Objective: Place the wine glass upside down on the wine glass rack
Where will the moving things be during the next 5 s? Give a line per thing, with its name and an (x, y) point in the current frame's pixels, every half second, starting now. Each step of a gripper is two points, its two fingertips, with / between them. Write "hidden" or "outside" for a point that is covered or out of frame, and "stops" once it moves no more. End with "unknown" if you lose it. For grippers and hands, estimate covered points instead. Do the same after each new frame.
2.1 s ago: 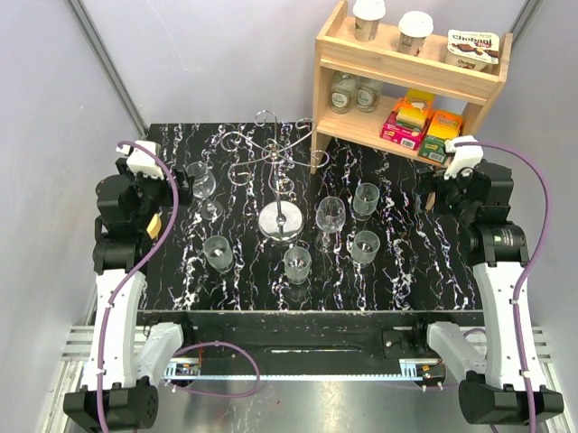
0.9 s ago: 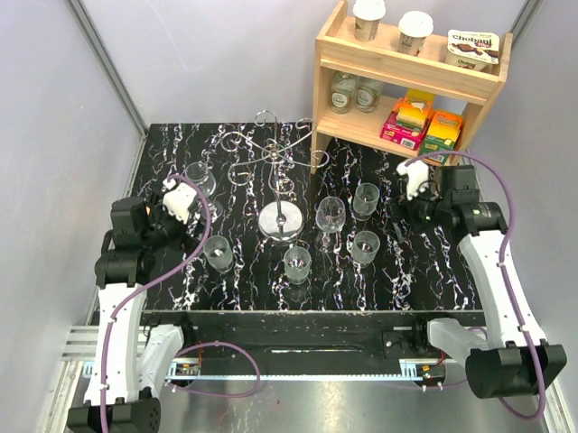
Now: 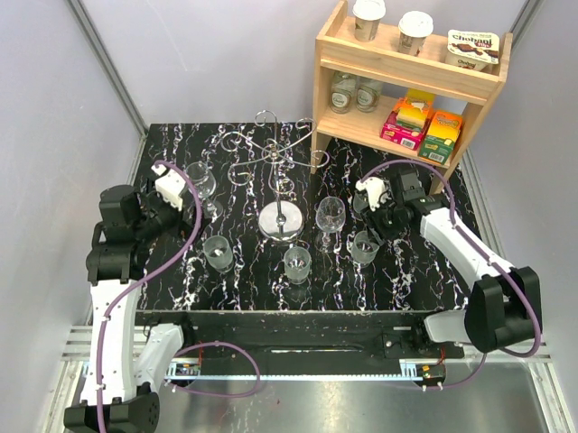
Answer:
ribbed glass goblet: (365, 249) (366, 245) (360, 187) (354, 177) (349, 168) (344, 161) (347, 161) (348, 158) (342, 136) (330, 108) (323, 104)
robot's left gripper: (183, 199)/(211, 217) (184, 192)/(212, 211) (228, 165)/(248, 199) (286, 154)/(297, 193) (313, 141)/(322, 181) (331, 153)/(336, 186) (336, 162)/(339, 184) (334, 154)/(340, 187) (291, 118)/(310, 154) (296, 105)/(316, 130) (293, 103)/(306, 126)
robot's right gripper: (369, 240)/(378, 232) (373, 237)/(373, 237) (370, 179)/(370, 179) (362, 160)/(362, 160) (355, 149)/(355, 148) (351, 148)/(351, 148) (355, 149)/(355, 149) (358, 147)/(358, 147) (359, 124)/(359, 124) (343, 94)/(344, 94) (336, 92)/(336, 92)

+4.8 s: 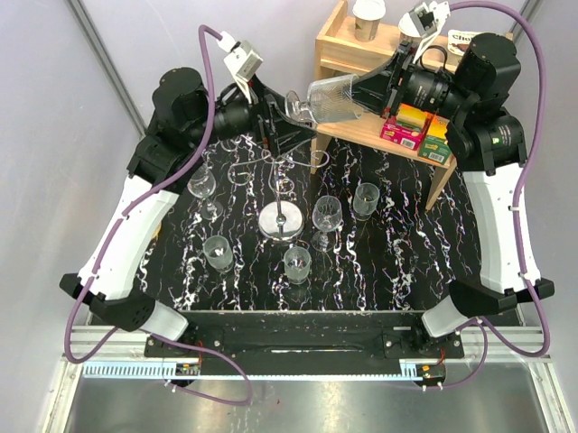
ribbed glass goblet: (326, 100) (317, 113) (315, 112) (311, 113) (308, 114) (299, 122) (295, 127) (284, 141) (275, 149) (279, 140) (281, 140)
robot's left gripper: (297, 106)/(315, 129) (297, 112)/(303, 138) (296, 119)/(301, 142) (290, 118)/(294, 135) (288, 118)/(292, 133) (277, 118)/(282, 131) (270, 117)/(276, 130) (266, 123)/(273, 137) (263, 120)/(271, 135) (268, 109)/(277, 124) (274, 110)/(282, 124)
robot's right gripper: (339, 89)/(339, 89) (329, 103)/(329, 103) (326, 101)/(326, 101) (320, 104)/(320, 104) (318, 106)/(318, 106) (309, 119)/(311, 117) (302, 133)/(305, 130) (305, 150)/(310, 146) (313, 146)/(325, 132) (288, 157)/(299, 135) (280, 165)/(290, 142)

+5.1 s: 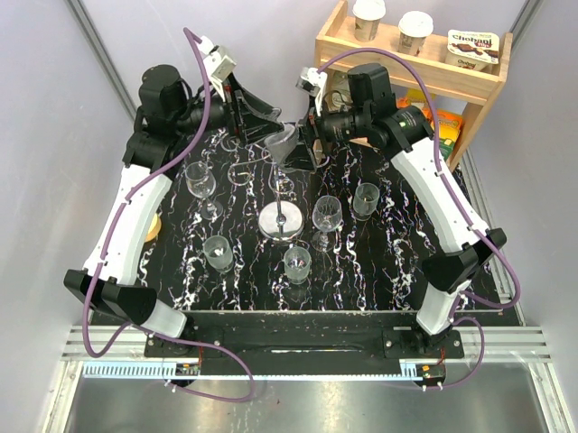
ribbed glass goblet: (282, 140) (282, 138) (283, 141) (283, 139) (284, 140) (294, 147) (320, 161) (332, 163) (344, 155) (341, 165) (329, 179)
robot's left gripper: (275, 110)/(283, 124) (274, 105)/(282, 120) (276, 109)/(283, 123) (276, 106)/(283, 120) (276, 108)/(283, 122) (270, 102)/(282, 125) (246, 93)/(263, 118) (236, 102)/(257, 127) (231, 104)/(255, 127) (225, 115)/(251, 137) (231, 117)/(255, 139)
robot's right gripper: (280, 165)/(289, 142) (281, 167)/(290, 142) (280, 163)/(289, 137) (278, 165)/(287, 139) (279, 164)/(286, 145) (285, 168)/(296, 150) (314, 186)/(327, 164) (327, 185)/(343, 164) (338, 173)/(357, 153) (335, 184)/(352, 163) (322, 203)/(334, 182)

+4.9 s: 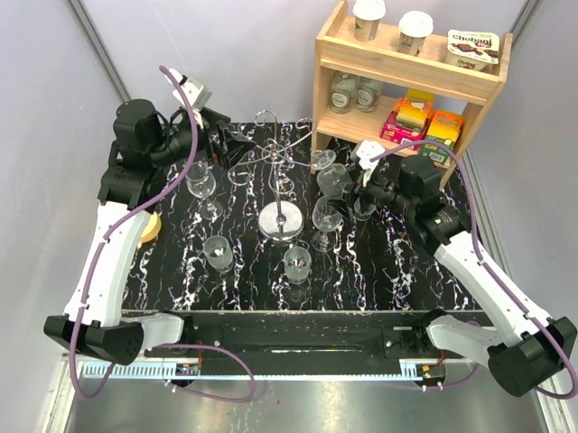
ribbed glass goblet: (333, 177) (317, 184) (303, 188) (295, 188) (292, 184) (290, 184) (289, 190) stops
robot's left gripper: (231, 120)/(255, 141) (231, 117)/(255, 138) (227, 114)/(253, 136) (225, 116)/(252, 136) (226, 123)/(253, 142) (231, 137)/(257, 155) (237, 137)/(262, 156) (259, 124)/(276, 150) (268, 139)/(273, 150) (273, 143)/(273, 143) (273, 145)/(273, 145)
robot's right gripper: (325, 197)/(339, 176) (309, 203)/(320, 182) (295, 210)/(304, 189) (287, 209)/(297, 189) (283, 205)/(292, 187) (280, 205)/(289, 186) (281, 212)/(290, 193) stops

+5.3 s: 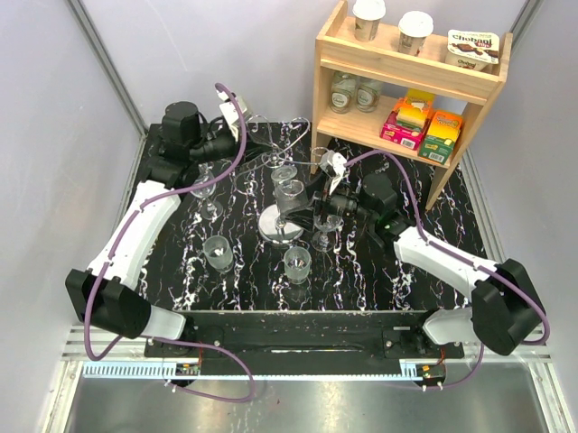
ribbed glass goblet: (290, 193) (291, 197) (297, 202) (300, 201) (300, 199) stops
robot's left gripper: (271, 146)/(271, 146) (271, 145)/(271, 146) (270, 145)/(270, 145) (270, 145)/(270, 145) (270, 145)/(270, 145) (270, 145)/(270, 145) (270, 145)/(270, 145) (260, 135)/(273, 154) (252, 130)/(271, 156) (223, 110)/(250, 140) (216, 120)/(244, 149)
robot's right gripper: (282, 214)/(289, 195) (284, 221)/(290, 201) (289, 223)/(296, 202) (292, 221)/(300, 200) (291, 219)/(299, 198) (289, 220)/(299, 195) (292, 221)/(304, 194) (305, 223)/(319, 193) (333, 225)/(349, 195) (372, 218)/(389, 195) (370, 195)/(380, 181)

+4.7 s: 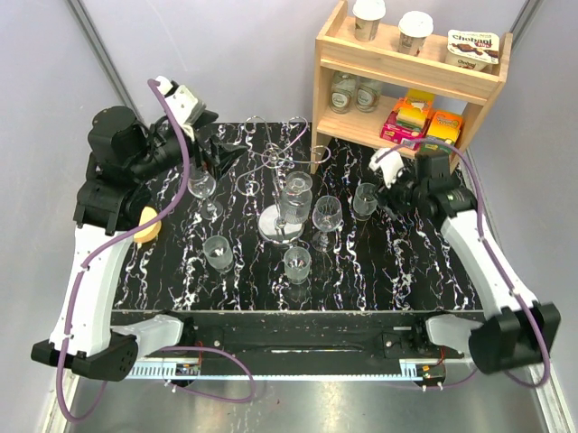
ribbed glass goblet: (365, 201) (365, 201) (365, 201) (365, 201) (368, 203) (378, 189) (377, 153) (348, 136) (328, 123) (319, 120) (308, 125)
robot's left gripper: (218, 115)/(246, 145) (214, 121)/(242, 151) (214, 123)/(241, 153) (215, 125)/(242, 154) (215, 127)/(243, 156) (220, 123)/(247, 152) (263, 114)/(283, 144) (289, 120)/(304, 152) (296, 118)/(308, 152) (295, 123)/(303, 151) (291, 124)/(297, 154)
robot's right gripper: (379, 206)/(393, 190) (367, 195)/(375, 181) (365, 205)/(371, 194) (359, 210)/(364, 202) (364, 206)/(364, 205) (373, 197)/(373, 197) (379, 158)/(379, 158) (351, 141)/(351, 141) (338, 126)/(338, 126) (331, 123)/(331, 123) (321, 125)/(321, 125)

